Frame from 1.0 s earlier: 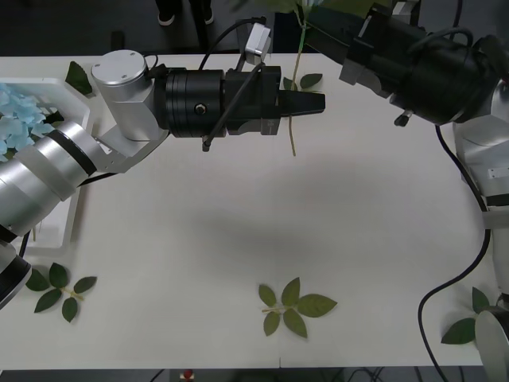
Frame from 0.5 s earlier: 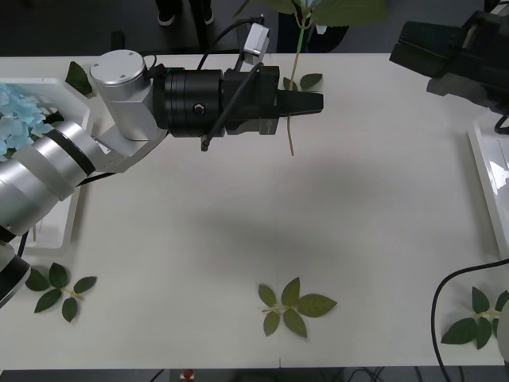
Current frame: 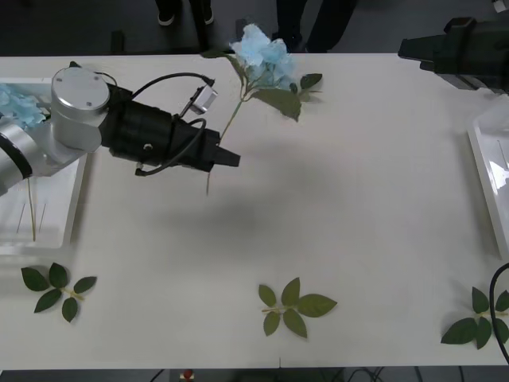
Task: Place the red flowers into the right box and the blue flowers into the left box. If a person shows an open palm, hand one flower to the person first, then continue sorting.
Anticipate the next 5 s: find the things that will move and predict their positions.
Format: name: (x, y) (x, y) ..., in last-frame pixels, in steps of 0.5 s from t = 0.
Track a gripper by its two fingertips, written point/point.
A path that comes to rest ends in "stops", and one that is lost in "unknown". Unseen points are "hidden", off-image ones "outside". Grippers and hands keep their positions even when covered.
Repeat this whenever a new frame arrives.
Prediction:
blue flower with stem: (254, 84) (110, 65) (14, 84) (6, 112) (8, 120) stops
robot's left gripper: (238, 161)/(238, 161) (84, 132)/(83, 132) outside outside outside outside outside outside (118, 94)/(115, 104) (230, 136)/(212, 136) (248, 182)/(233, 150)
robot's right gripper: (403, 47)/(421, 59) (366, 82)/(386, 93) (380, 87)/(388, 79) (397, 99)/(398, 83) (376, 111)/(383, 92) (380, 106)/(386, 87) (380, 104)/(386, 85) stops

